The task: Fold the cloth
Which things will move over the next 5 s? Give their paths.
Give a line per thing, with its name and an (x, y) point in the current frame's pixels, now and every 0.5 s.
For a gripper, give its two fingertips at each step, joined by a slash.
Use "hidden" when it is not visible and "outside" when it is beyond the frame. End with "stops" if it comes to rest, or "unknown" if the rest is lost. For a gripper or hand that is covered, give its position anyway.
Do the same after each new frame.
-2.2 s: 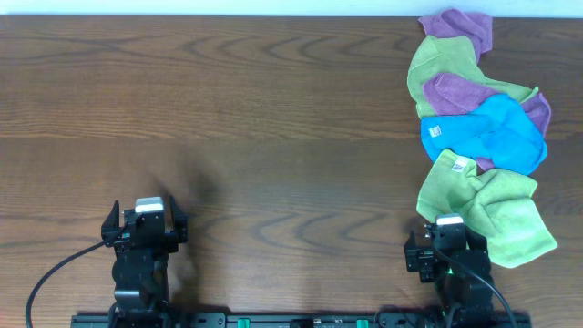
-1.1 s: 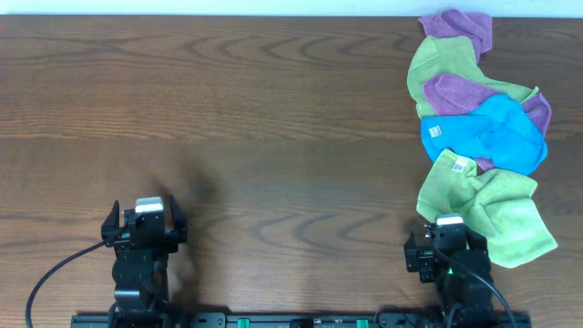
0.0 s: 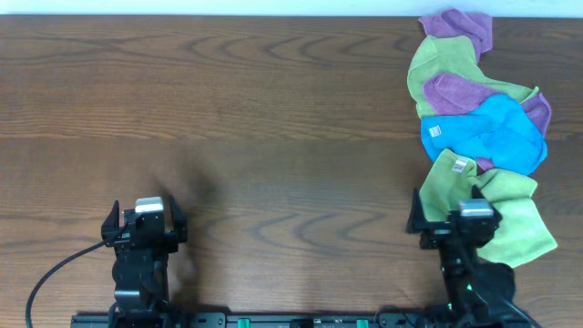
green cloth with white tag: (485, 210) (485, 210) (485, 210) (484, 209) (475, 175) (412, 149) (318, 136) (295, 117) (282, 156) stops
robot's right gripper: (416, 189)/(470, 186) (457, 182)/(497, 209) (457, 191)/(492, 223) (472, 204)/(501, 240) (484, 192)/(484, 192) (423, 106)/(423, 106) (326, 112)/(326, 112) (289, 51)/(289, 51) (291, 102)/(336, 91) (267, 158)/(302, 129) (257, 189)/(281, 160)

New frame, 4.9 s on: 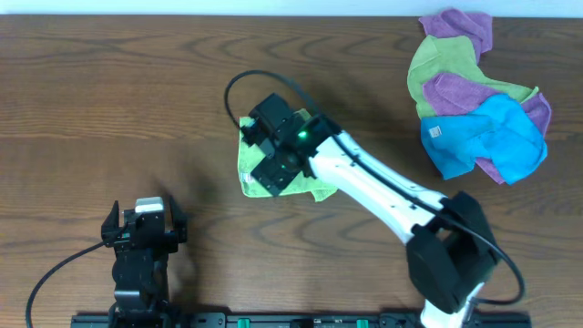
green cloth with white tag: (284, 156) (284, 156) (283, 156) (266, 153) (228, 143) (258, 138) (271, 137) stops
robot's left gripper: (119, 201)/(169, 198) (119, 201)/(169, 198) (119, 201)/(169, 198) (119, 201)/(169, 198) (119, 201)/(169, 198) (119, 201)/(169, 198) (119, 201)/(169, 198) (119, 201)/(169, 198) (150, 194)/(197, 201) (191, 189)/(232, 213) (184, 175)/(225, 191)
robot's right gripper: (264, 183)/(289, 155) (236, 203)/(253, 176) (243, 193)/(243, 193) (187, 128)/(187, 128) (318, 77)/(333, 72) (286, 122)/(322, 104) (288, 171)/(317, 150) (292, 189)/(319, 170) (307, 190)/(341, 163) (323, 220)/(359, 189) (302, 183)/(339, 153)

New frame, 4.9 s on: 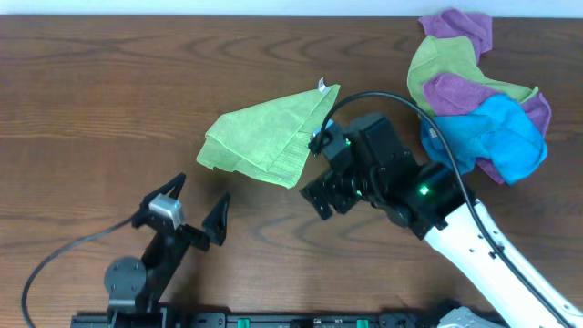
green cloth with white tag: (271, 137) (271, 137) (271, 137) (271, 137) (271, 137) (271, 137) (264, 133) (249, 125) (244, 121) stops
robot's left gripper: (184, 178)/(226, 199) (187, 122)/(228, 132) (234, 98)/(270, 119) (237, 136)/(267, 160) (246, 144)/(274, 166) (259, 160)/(261, 161) (247, 112)/(248, 113) (153, 84)/(178, 86) (159, 122)/(198, 124) (162, 108)/(201, 109) (171, 111)/(201, 111)
robot's right gripper: (302, 193)/(339, 162) (333, 152)/(372, 137) (380, 137)/(420, 137) (386, 140)/(425, 141) (386, 140)/(424, 141) (387, 140)/(424, 141) (388, 141)/(423, 143) (386, 141)/(421, 142) (322, 147)/(322, 147) (289, 153)/(289, 153) (285, 157)/(285, 157)

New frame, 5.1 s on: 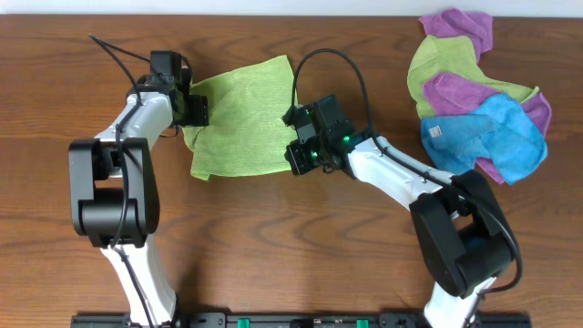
robot's left gripper: (172, 111)/(202, 111) (181, 100)/(198, 100) (190, 91)/(191, 91) (192, 91)/(193, 91) (192, 88)/(192, 88) (170, 112)/(171, 112) (195, 176)/(196, 176) (167, 184)/(186, 170) (177, 183)/(195, 168) (184, 174)/(200, 160) (195, 173)/(206, 164)
robot's right gripper: (286, 157)/(286, 157) (288, 167)/(288, 167) (291, 170)/(291, 170) (306, 181)/(306, 181) (309, 149)/(309, 149) (338, 119)/(338, 119) (339, 155)/(342, 154) (306, 163)/(320, 158) (306, 164)/(321, 160) (304, 168)/(321, 164) (303, 170)/(318, 167)

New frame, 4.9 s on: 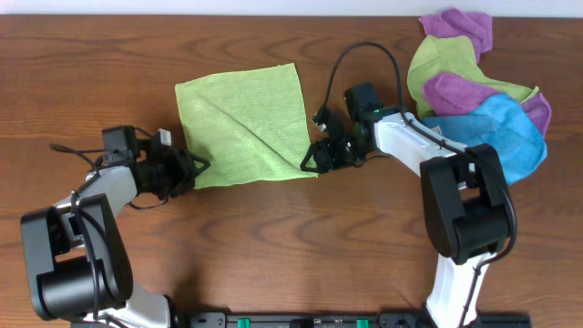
green cloth with white tag: (246, 128) (245, 125) (243, 111) (240, 102) (239, 88) stops
robot's left gripper: (194, 173)/(207, 163) (201, 173)/(201, 173) (195, 139)/(195, 139) (179, 107)/(179, 107) (175, 67)/(175, 66) (183, 74)/(183, 74) (179, 85)/(179, 84) (170, 94)/(180, 85) (185, 80)/(185, 80) (184, 95)/(185, 95) (185, 100)/(186, 100)
robot's right gripper: (303, 169)/(318, 166) (312, 175)/(312, 175) (307, 141)/(307, 141) (291, 90)/(291, 90) (284, 59)/(284, 59) (298, 60)/(298, 60) (294, 79)/(294, 79) (282, 75)/(308, 76) (290, 68)/(290, 68) (294, 72)/(294, 72) (301, 69)/(325, 72)

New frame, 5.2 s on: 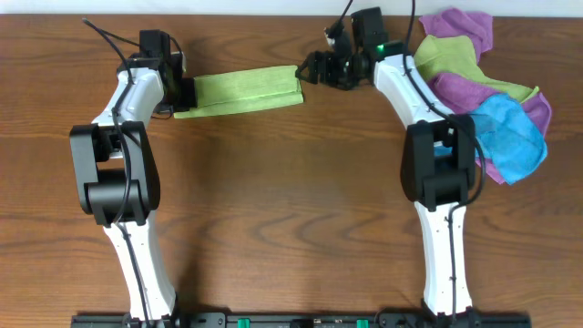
green cloth with white tag: (239, 92) (239, 92) (238, 92) (237, 90) (247, 89) (255, 90) (255, 92) (252, 95) (243, 99) (237, 101) (237, 101)
robot's left gripper: (185, 100)/(186, 100) (185, 100)/(186, 100) (186, 99)/(186, 99) (186, 101)/(186, 101) (208, 102)/(208, 102) (238, 103)/(239, 103) (204, 62)/(204, 62) (181, 89)/(182, 89) (178, 90)/(179, 90) (128, 67)/(136, 66) (159, 107)/(177, 101)
robot's right gripper: (296, 74)/(319, 79) (288, 78)/(305, 86) (278, 80)/(294, 88) (281, 88)/(281, 88) (279, 70)/(279, 70) (259, 91)/(259, 91) (265, 91)/(265, 91) (235, 105)/(236, 104) (194, 114)/(217, 99) (204, 90)/(232, 75) (290, 67)/(320, 57)

